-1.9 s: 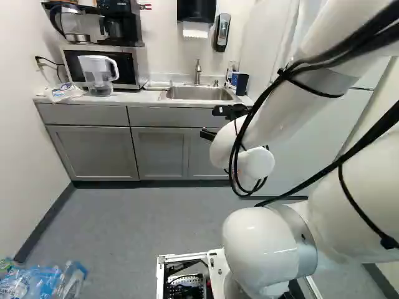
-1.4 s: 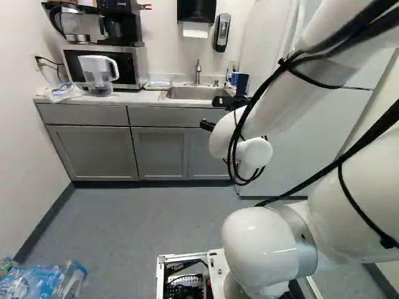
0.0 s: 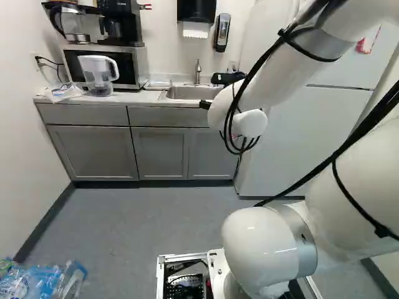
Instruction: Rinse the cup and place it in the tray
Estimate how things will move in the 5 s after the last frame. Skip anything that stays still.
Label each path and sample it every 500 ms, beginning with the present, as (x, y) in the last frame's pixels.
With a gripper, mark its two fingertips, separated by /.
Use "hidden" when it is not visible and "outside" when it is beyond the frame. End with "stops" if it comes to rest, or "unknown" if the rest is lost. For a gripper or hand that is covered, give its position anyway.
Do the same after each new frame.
black robot gripper: (201, 104)/(232, 105) (201, 98)/(232, 99) (201, 92)/(232, 93) (201, 86)/(233, 87) (201, 80)/(233, 81) (201, 73)/(233, 74) (201, 68)/(233, 69) (201, 62)/(233, 63) (201, 54)/(234, 55) stops

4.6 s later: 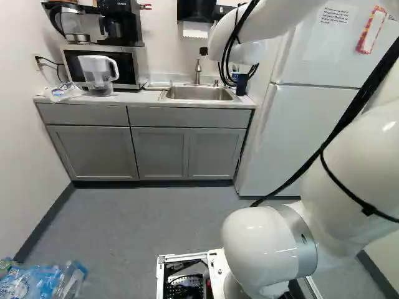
dark blue cup: (242, 84) (243, 85) (245, 86) (250, 88) (255, 89) (259, 92) (258, 93) (256, 95) (261, 97) (267, 99) (267, 99)

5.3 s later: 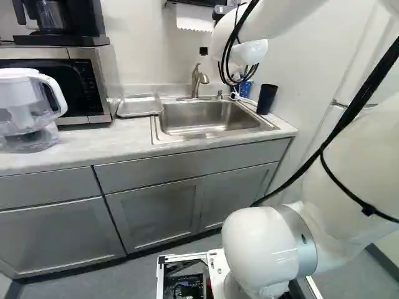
black robot gripper: (201, 51)/(234, 52) (201, 53)/(232, 54) (200, 57)/(230, 58) (199, 61)/(228, 61) (199, 62)/(227, 63) (199, 62)/(227, 63) (200, 62)/(227, 62) (199, 63)/(225, 63) (199, 64)/(224, 64) stops

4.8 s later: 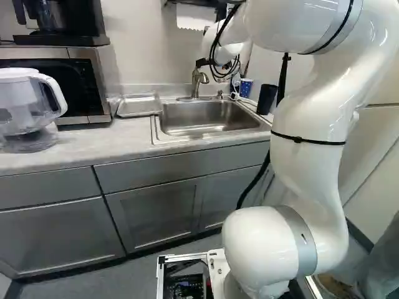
black robot gripper: (197, 64)/(221, 64) (196, 61)/(220, 62) (196, 58)/(220, 59) (194, 58)/(219, 59) (193, 58)/(218, 59) (190, 59)/(216, 59) (188, 62)/(215, 62) (190, 69)/(220, 69) (195, 77)/(226, 78) (196, 79)/(228, 80) (199, 80)/(231, 80)

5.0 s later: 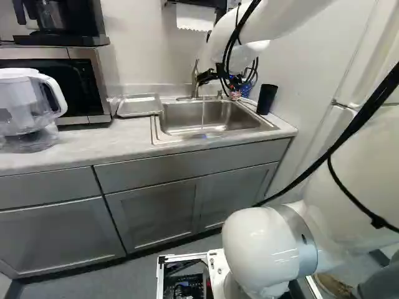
black robot gripper: (199, 80)/(231, 80) (208, 80)/(240, 81) (219, 80)/(250, 81) (227, 83)/(257, 83) (232, 85)/(262, 86) (238, 87)/(266, 88) (243, 89)/(271, 90) (247, 92)/(275, 93) (251, 94)/(278, 95) stops

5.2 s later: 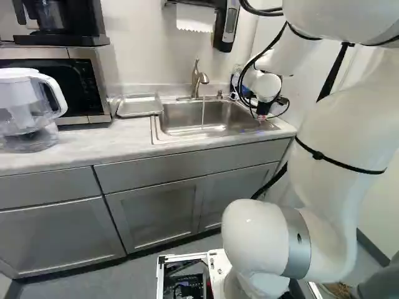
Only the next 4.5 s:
dark blue cup: (267, 99) (267, 99) (267, 99) (267, 99) (267, 99) (266, 98) (266, 96) (266, 91) (261, 85) (251, 85)
black robot gripper: (252, 94)/(278, 95) (252, 93)/(278, 95) (252, 93)/(278, 95) (253, 93)/(278, 95) (255, 93)/(277, 95) (258, 93)/(274, 95) (259, 91)/(275, 92) (258, 86)/(275, 87) (254, 80)/(270, 82) (244, 80)/(260, 82)

